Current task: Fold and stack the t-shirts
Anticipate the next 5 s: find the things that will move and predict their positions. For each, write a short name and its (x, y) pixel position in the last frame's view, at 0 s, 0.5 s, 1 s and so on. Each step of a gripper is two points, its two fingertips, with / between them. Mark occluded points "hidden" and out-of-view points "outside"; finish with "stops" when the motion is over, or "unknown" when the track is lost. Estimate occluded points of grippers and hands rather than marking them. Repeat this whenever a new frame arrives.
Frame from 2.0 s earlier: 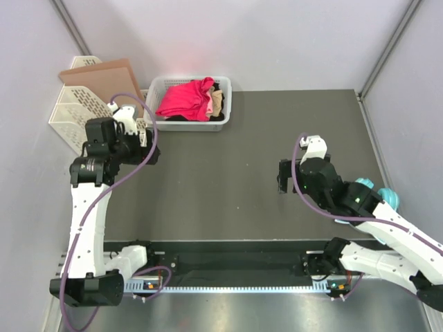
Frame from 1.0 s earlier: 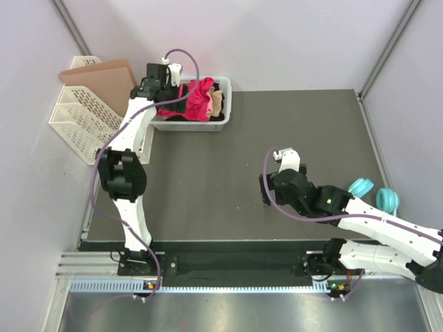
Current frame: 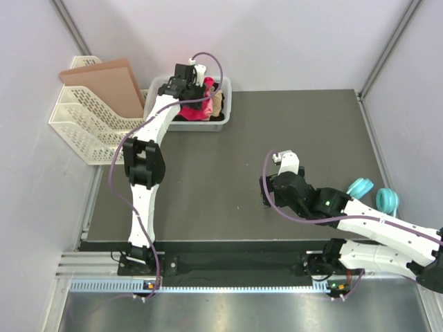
red t-shirt: (188, 100) (190, 101) (199, 103) (223, 184) (220, 176) (220, 175) (222, 170) stops
robot's left gripper: (190, 103)/(200, 106) (195, 102)/(195, 102) (193, 74)/(193, 74) (219, 151)/(219, 151) (222, 162)/(222, 162) (222, 154)/(222, 154) (217, 122)/(235, 135) (165, 129)/(189, 142) (142, 143)/(167, 151) (130, 144)/(155, 148) (132, 145)/(156, 149)
robot's right gripper: (262, 193)/(286, 186) (265, 196)/(285, 190) (270, 193)/(285, 189) (288, 187)/(299, 186) (272, 194)/(283, 191) (213, 211)/(230, 198) (210, 209)/(227, 196) (198, 193)/(212, 182) (184, 202)/(196, 191) (188, 205)/(198, 196) (190, 200)/(200, 189)

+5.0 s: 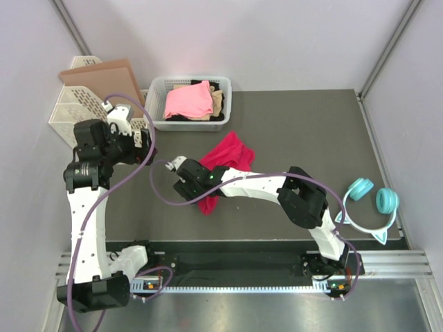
red t-shirt: (223, 168) (223, 168) (223, 168) (223, 168) (223, 167) (233, 169) (244, 172) (249, 173) stops
robot's left gripper: (132, 145)/(156, 149) (135, 150)/(158, 153) (133, 150)/(156, 151) (111, 142)/(133, 139) (104, 141)/(126, 136) (115, 147)/(134, 142) (161, 152)/(176, 161) (201, 197)/(209, 211) (210, 206)/(217, 222) (220, 204)/(223, 212) (214, 204)/(221, 220)
robot's right gripper: (190, 200)/(200, 189) (189, 196)/(198, 186) (191, 195)/(197, 189) (197, 203)/(202, 198) (191, 188)/(191, 188) (177, 123)/(177, 123) (282, 82)/(282, 82) (284, 117)/(284, 117) (295, 124)/(295, 124) stops

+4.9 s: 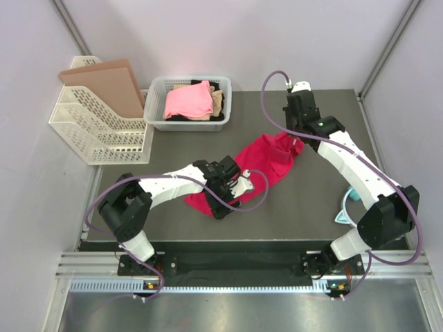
red t-shirt: (249, 172) (249, 172) (250, 169) (252, 153) (255, 199) (260, 218) (246, 198) stops
robot's left gripper: (215, 203)/(222, 219) (215, 211)/(216, 214) (215, 212)/(215, 212) (179, 129)/(179, 129) (158, 162)/(158, 162) (169, 199)/(169, 199) (162, 152)/(163, 153) (162, 157)/(170, 169) (175, 194)/(178, 206) (180, 192)/(184, 203) (181, 197)/(184, 208)
robot's right gripper: (295, 125)/(295, 125) (295, 125)/(295, 125) (296, 124)/(296, 124) (309, 122)/(309, 122) (359, 152)/(359, 152) (308, 167)/(308, 167) (305, 150)/(305, 150) (299, 141)/(314, 142) (294, 167)/(305, 168) (277, 204)/(287, 204) (281, 208)/(289, 208)

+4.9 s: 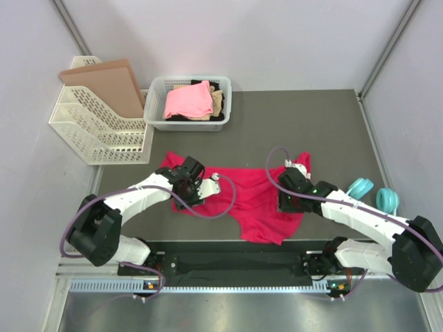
red t-shirt: (246, 196) (246, 196) (246, 196) (246, 196) (246, 196) (246, 196) (250, 196) (258, 189) (254, 199) (246, 218) (237, 210)
robot's left gripper: (181, 196)/(184, 207) (180, 199)/(183, 210) (181, 200)/(184, 212) (177, 203)/(180, 217) (178, 207)/(180, 218) (179, 209)/(179, 209) (182, 185)/(182, 185) (159, 145)/(159, 145) (110, 134)/(110, 134) (157, 173)/(157, 173) (160, 156)/(160, 156)
robot's right gripper: (279, 207)/(288, 208) (284, 209)/(292, 209) (284, 212)/(292, 213) (283, 213)/(290, 213) (284, 212)/(288, 213) (287, 213)/(287, 213) (288, 201)/(288, 201) (331, 166)/(331, 166) (390, 163)/(390, 163) (321, 146)/(321, 146) (301, 141)/(301, 141)

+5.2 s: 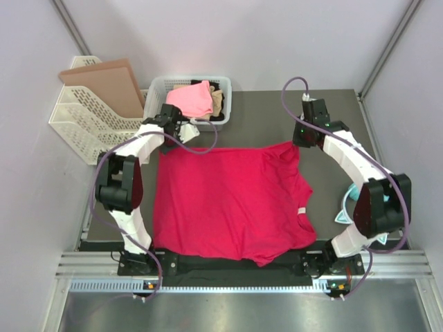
robot's left gripper: (163, 150)/(163, 150) (163, 144)/(163, 144) (162, 149)/(162, 149) (162, 141)/(162, 141) (156, 147)/(156, 147) (155, 167)/(155, 167) (150, 172)/(157, 188) (159, 144)/(169, 158) (167, 162)/(176, 173) (163, 163)/(173, 173) (161, 160)/(171, 168)
robot's right gripper: (295, 143)/(295, 143) (292, 134)/(293, 134) (288, 135)/(288, 135) (288, 119)/(288, 119) (289, 145)/(289, 145) (288, 177)/(288, 177) (285, 190)/(300, 191) (279, 170)/(293, 170) (280, 166)/(289, 167) (284, 169)/(293, 171) (290, 162)/(296, 163)

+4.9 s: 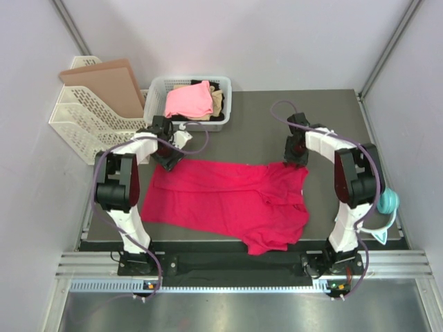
red t-shirt: (230, 201) (232, 198) (232, 199) (232, 199) (232, 199) (232, 199) (232, 198) (232, 197) (237, 205) (239, 205) (239, 197)
robot's left gripper: (161, 161)/(170, 170) (161, 160)/(171, 168) (159, 160)/(169, 170) (146, 162)/(159, 176) (148, 202)/(156, 217) (148, 202)/(156, 217) (150, 206)/(155, 213) (153, 204)/(153, 204) (151, 202)/(151, 202) (151, 201)/(151, 201) (156, 186)/(156, 186)
robot's right gripper: (288, 166)/(296, 167) (291, 158)/(298, 160) (296, 163)/(308, 166) (288, 168)/(305, 170) (270, 227)/(286, 226) (262, 249)/(278, 246) (271, 251)/(274, 250) (274, 242)/(274, 242) (275, 260)/(275, 260) (284, 246)/(284, 246) (287, 216)/(287, 216)

